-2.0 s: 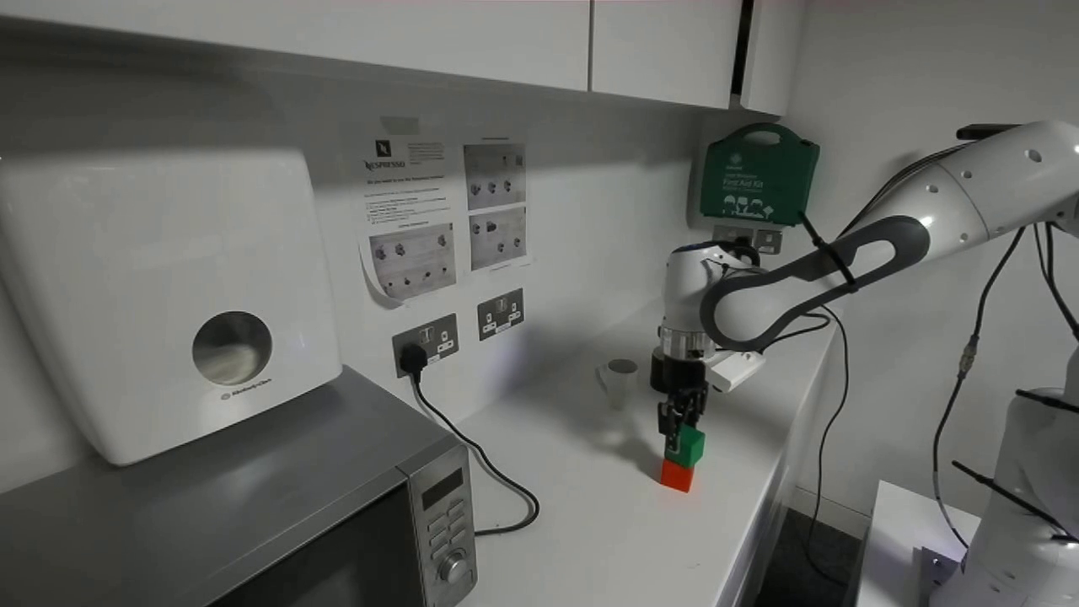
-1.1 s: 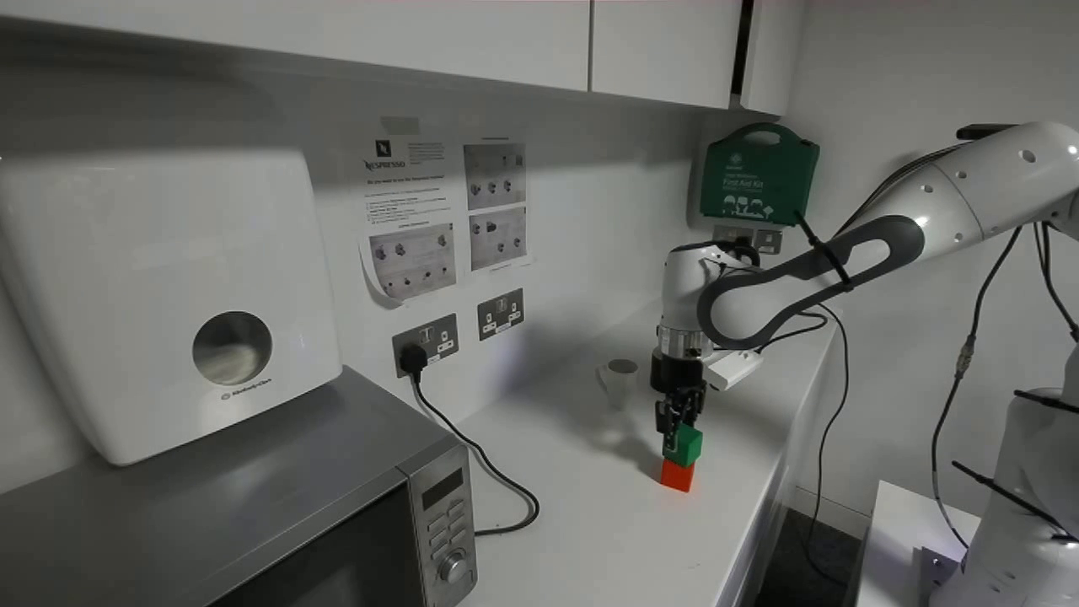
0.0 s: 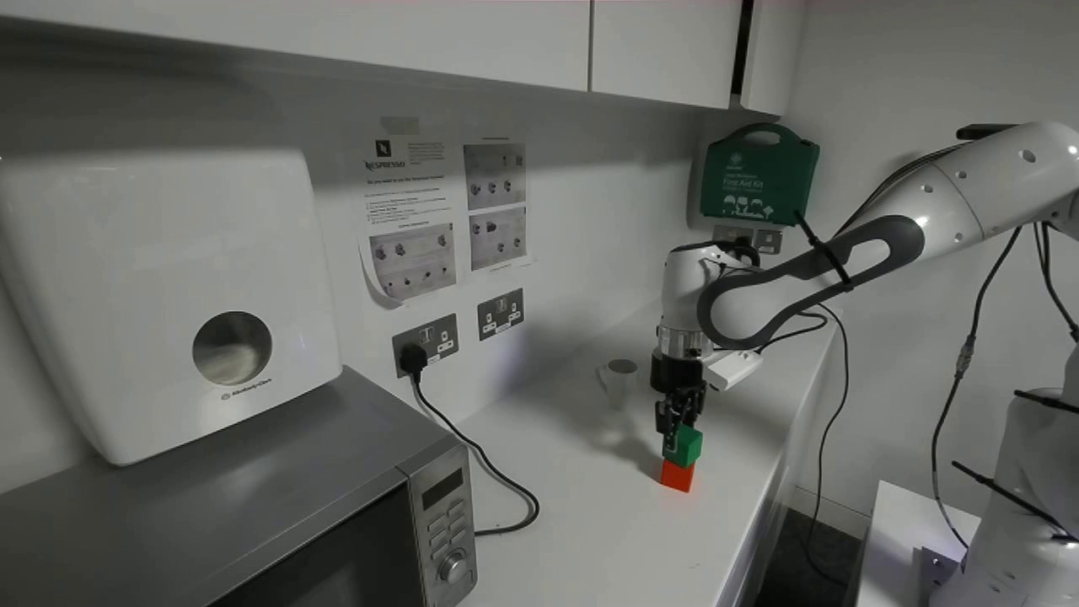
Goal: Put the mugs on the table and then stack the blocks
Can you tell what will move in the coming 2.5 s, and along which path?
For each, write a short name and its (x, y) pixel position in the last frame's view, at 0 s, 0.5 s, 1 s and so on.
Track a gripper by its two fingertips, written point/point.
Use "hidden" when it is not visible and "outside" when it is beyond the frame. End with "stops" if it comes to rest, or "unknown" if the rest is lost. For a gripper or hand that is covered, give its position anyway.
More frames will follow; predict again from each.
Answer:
gripper: (686, 439)/(671, 450) (686, 439)/(671, 450) (686, 439)/(672, 450) (690, 438)/(671, 452) (693, 434)/(669, 452) (710, 412)/(687, 430)

